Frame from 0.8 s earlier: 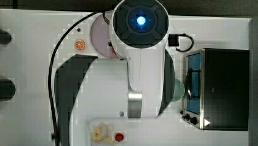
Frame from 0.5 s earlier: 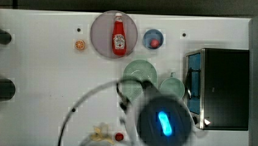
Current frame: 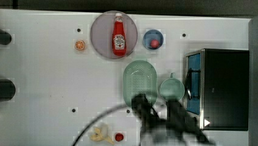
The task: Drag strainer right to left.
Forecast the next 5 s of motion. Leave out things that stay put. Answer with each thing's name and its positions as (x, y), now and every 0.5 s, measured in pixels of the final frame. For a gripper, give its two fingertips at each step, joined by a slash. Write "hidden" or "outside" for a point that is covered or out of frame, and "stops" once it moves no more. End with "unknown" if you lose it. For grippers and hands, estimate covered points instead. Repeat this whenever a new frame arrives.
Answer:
green oval strainer: (140, 84) (140, 84) (140, 84) (139, 84) (137, 84) (125, 85) (110, 87) (96, 86) (81, 86) (71, 87) (59, 86)
gripper: (161, 124)/(142, 99) (144, 102)/(137, 84) (136, 99)/(134, 82) (131, 101)/(130, 85) (126, 98)/(126, 82) (115, 96)/(114, 80) (98, 102)/(98, 85) (84, 98)/(85, 82) (69, 100)/(69, 84) (58, 95)/(59, 79) (49, 98)/(49, 81)

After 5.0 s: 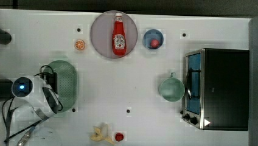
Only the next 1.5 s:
gripper: (50, 98)/(50, 81) (45, 99)/(45, 83) (51, 96)/(48, 78) (90, 76)/(81, 52)

